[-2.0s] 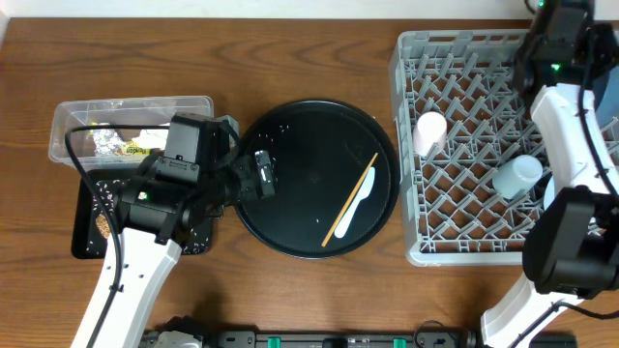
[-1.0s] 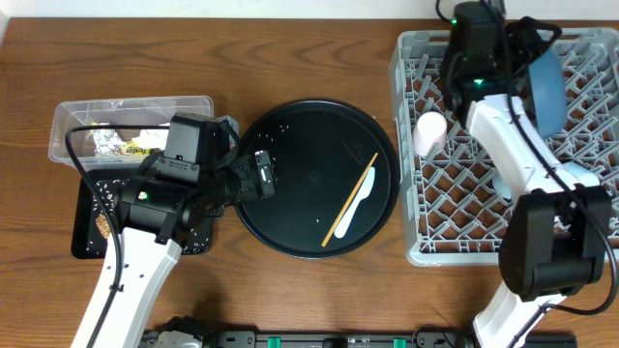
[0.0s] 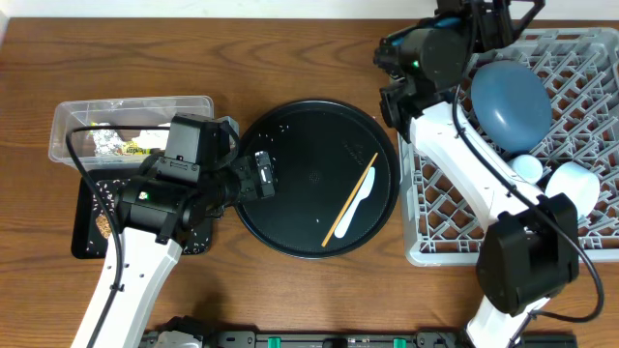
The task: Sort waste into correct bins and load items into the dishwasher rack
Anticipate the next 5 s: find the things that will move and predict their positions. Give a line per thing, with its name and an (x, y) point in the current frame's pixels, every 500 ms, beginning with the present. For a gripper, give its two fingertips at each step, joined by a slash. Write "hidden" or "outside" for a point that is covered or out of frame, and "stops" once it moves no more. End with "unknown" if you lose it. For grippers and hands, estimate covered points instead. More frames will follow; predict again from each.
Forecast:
robot's right gripper: (503, 7)/outside outside/(608, 1) (602, 2)/outside (572, 30)/outside (387, 108)/(437, 98) (347, 143)/(379, 148) (337, 195)/(360, 201) (348, 205)/(364, 212) (353, 204)/(366, 210) (355, 209)/(366, 214) (353, 206)/(361, 211)

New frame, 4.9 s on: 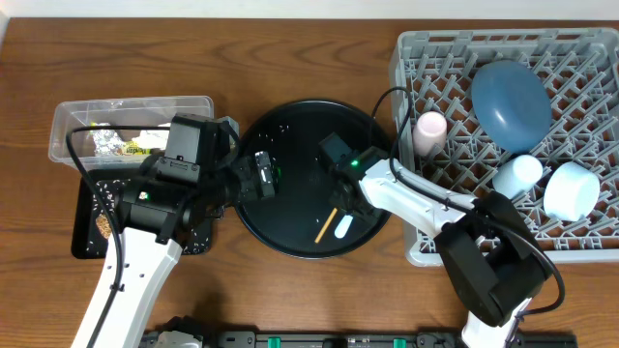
pale blue plastic knife: (356, 201) (358, 203) (346, 193) (389, 176) (432, 173) (447, 182) (455, 190) (454, 196) (454, 202) stops
robot's right gripper: (353, 207)/(361, 211) (356, 208)/(357, 209) (346, 198)/(346, 198) (381, 175)/(381, 175) (466, 179)/(466, 179) (463, 191)/(463, 191) (456, 188)/(469, 188) (442, 143)/(455, 144) (351, 149)/(360, 153) (334, 185)/(338, 188) (334, 192)/(340, 196)

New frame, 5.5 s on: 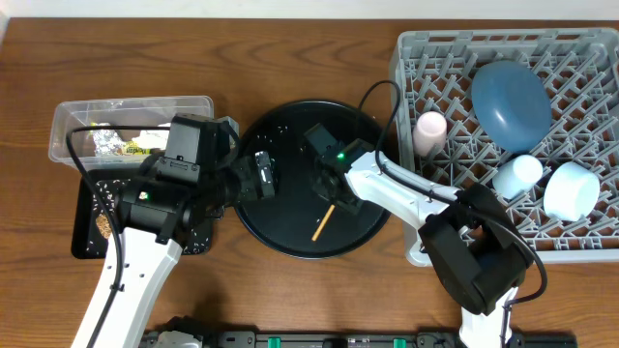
wooden chopstick: (339, 193) (335, 188) (370, 170) (425, 170) (450, 179) (452, 187) (450, 192) (445, 193) stops
robot's right gripper: (338, 198)/(338, 198) (335, 194)/(335, 194) (356, 171)/(356, 171) (439, 174)/(439, 174) (461, 185)/(461, 185) (459, 188)/(459, 188) (450, 183)/(474, 182) (441, 163)/(495, 163) (442, 161)/(497, 161) (450, 160)/(507, 160) (503, 194)/(577, 197)

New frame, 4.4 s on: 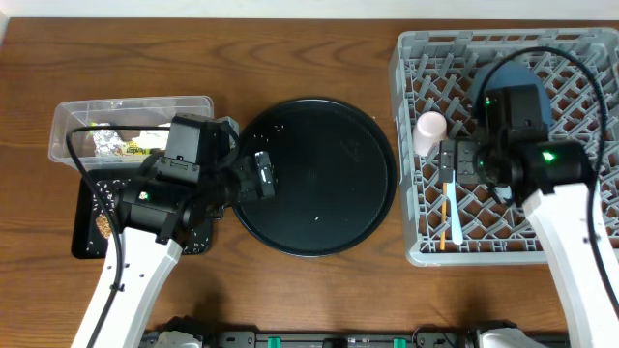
robot's left gripper: (234, 186)/(278, 172) (234, 186)/(278, 172) (234, 186)/(279, 172) (234, 186)/(278, 172) (234, 186)/(278, 172) (234, 186)/(278, 172) (234, 186)/(279, 172) (234, 186)/(278, 172) (215, 189)/(262, 182) (165, 256)/(213, 264) (179, 236)/(222, 234)
robot's right gripper: (445, 160)/(500, 160) (491, 179)/(561, 182) (542, 262)/outside (493, 202)/(557, 204) (461, 190)/(515, 194) (452, 196)/(504, 198) stops

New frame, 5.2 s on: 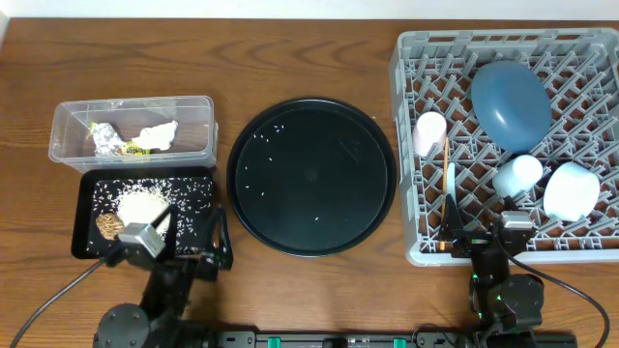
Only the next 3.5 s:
robot's left gripper: (178, 204)/(221, 205) (170, 198)/(209, 188) (168, 201)/(215, 194) (158, 200)/(209, 196) stops

